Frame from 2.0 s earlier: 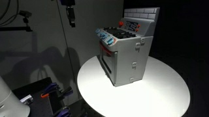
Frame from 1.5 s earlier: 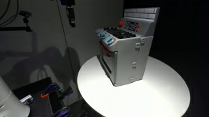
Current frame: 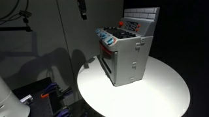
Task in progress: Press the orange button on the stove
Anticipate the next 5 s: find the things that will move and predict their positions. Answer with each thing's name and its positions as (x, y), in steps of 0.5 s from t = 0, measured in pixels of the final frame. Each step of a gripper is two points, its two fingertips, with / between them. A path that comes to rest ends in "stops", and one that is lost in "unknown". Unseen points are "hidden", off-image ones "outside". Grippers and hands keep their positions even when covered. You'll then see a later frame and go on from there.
gripper: (85, 20)/(83, 18) (95, 19)/(94, 18) (103, 20)/(102, 18) (103, 20)/(102, 18) (106, 21)/(106, 18) (117, 16)/(116, 14) (128, 19)/(126, 17) (133, 23)/(131, 19) (134, 24)/(131, 20) (135, 27)/(132, 23) (136, 29)/(134, 25)

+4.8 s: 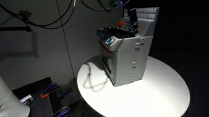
gripper: (136, 29)/(133, 25) (137, 29)/(135, 25) (138, 30)/(135, 26) (138, 30)/(135, 26) (138, 31)/(136, 26) (139, 30)/(136, 26) (140, 31)/(137, 26) stops

